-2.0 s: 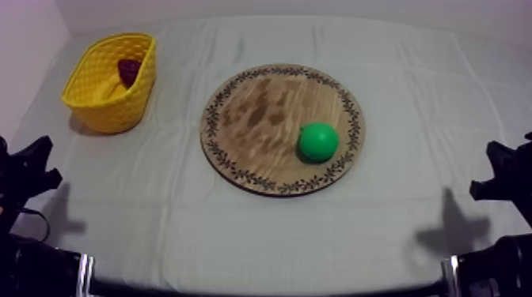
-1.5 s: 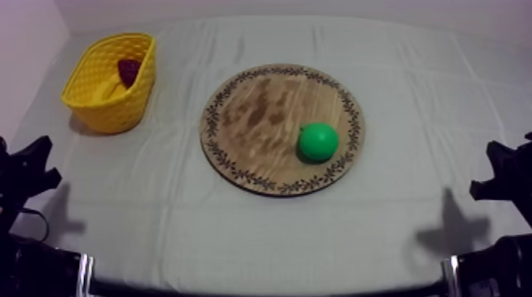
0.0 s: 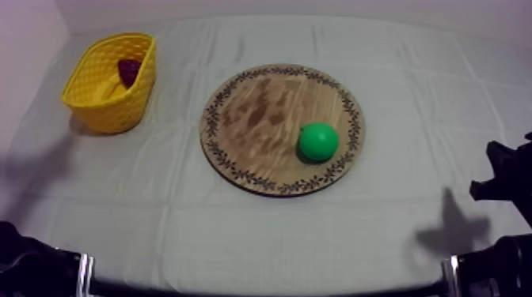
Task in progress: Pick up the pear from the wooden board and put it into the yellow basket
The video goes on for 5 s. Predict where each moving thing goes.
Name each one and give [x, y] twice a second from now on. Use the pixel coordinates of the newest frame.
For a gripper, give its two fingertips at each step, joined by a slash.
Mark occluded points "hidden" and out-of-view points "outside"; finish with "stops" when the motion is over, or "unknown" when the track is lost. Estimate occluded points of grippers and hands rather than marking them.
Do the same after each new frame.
green pear: [318, 142] [318, 142] [318, 142] [318, 142] [318, 142] [318, 142] [318, 142] [318, 142] [318, 142] [318, 143] [313, 123]
robot's left gripper: outside outside outside [284, 78]/[288, 79] [267, 95]/[325, 100] [270, 102]/[334, 107] [280, 122]/[339, 133] [283, 124]/[339, 136] [285, 131]/[337, 146] [294, 132]/[333, 145] [292, 118]/[331, 130]

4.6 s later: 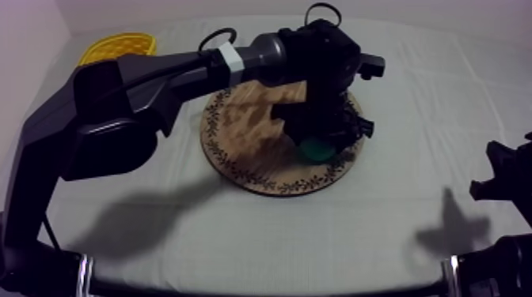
green pear: [318, 143] [312, 120] [216, 80] [155, 59] [129, 55] [103, 51] [101, 76] [115, 89] stops
robot's left gripper: [295, 132]/[333, 145] [291, 112]/[330, 124] [220, 66]/[265, 76] [99, 69]/[139, 78] [89, 41]/[127, 38] [91, 53]/[126, 50] [91, 82]/[124, 79] [78, 79]/[123, 68] [58, 39]/[69, 35] [25, 62]/[29, 60] [29, 107]/[31, 106]

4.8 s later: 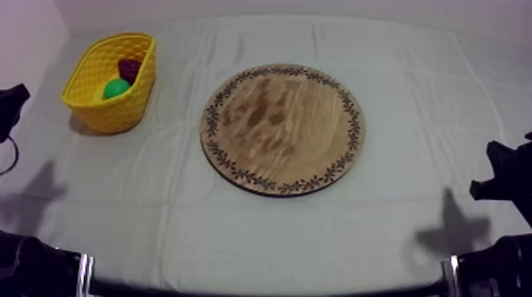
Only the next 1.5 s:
robot's left gripper: [25, 95]/[27, 94] [45, 135]/[47, 135] [44, 140]/[46, 140] [45, 140]/[47, 140]

